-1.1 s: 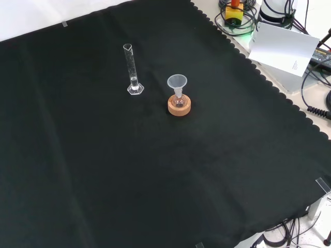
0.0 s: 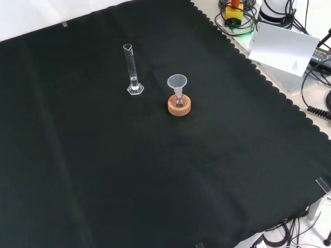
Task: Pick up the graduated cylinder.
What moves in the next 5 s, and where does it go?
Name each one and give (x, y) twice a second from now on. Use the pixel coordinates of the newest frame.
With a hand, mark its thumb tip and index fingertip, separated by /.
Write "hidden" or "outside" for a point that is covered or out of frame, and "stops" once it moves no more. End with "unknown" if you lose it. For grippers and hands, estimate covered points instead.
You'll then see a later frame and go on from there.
white five-fingered robot hand: outside outside (142, 7)/(109, 3) (135, 18)/(101, 9) outside outside (139, 40)/(108, 35) (143, 47)/(112, 44) (143, 61)/(114, 59) (141, 67)/(113, 66) (141, 70)/(114, 69)

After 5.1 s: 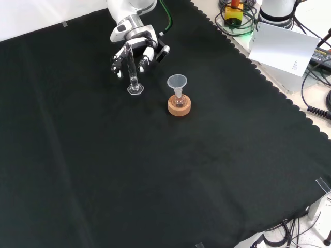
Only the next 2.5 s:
glass graduated cylinder: (132, 70) (132, 70) (133, 69) (133, 65) (133, 54) (143, 45)
white five-fingered robot hand: (141, 70)/(114, 70) (140, 71)/(118, 71) (139, 71)/(123, 71) (138, 68)/(125, 67) (139, 59)/(124, 57) (150, 51)/(135, 49)

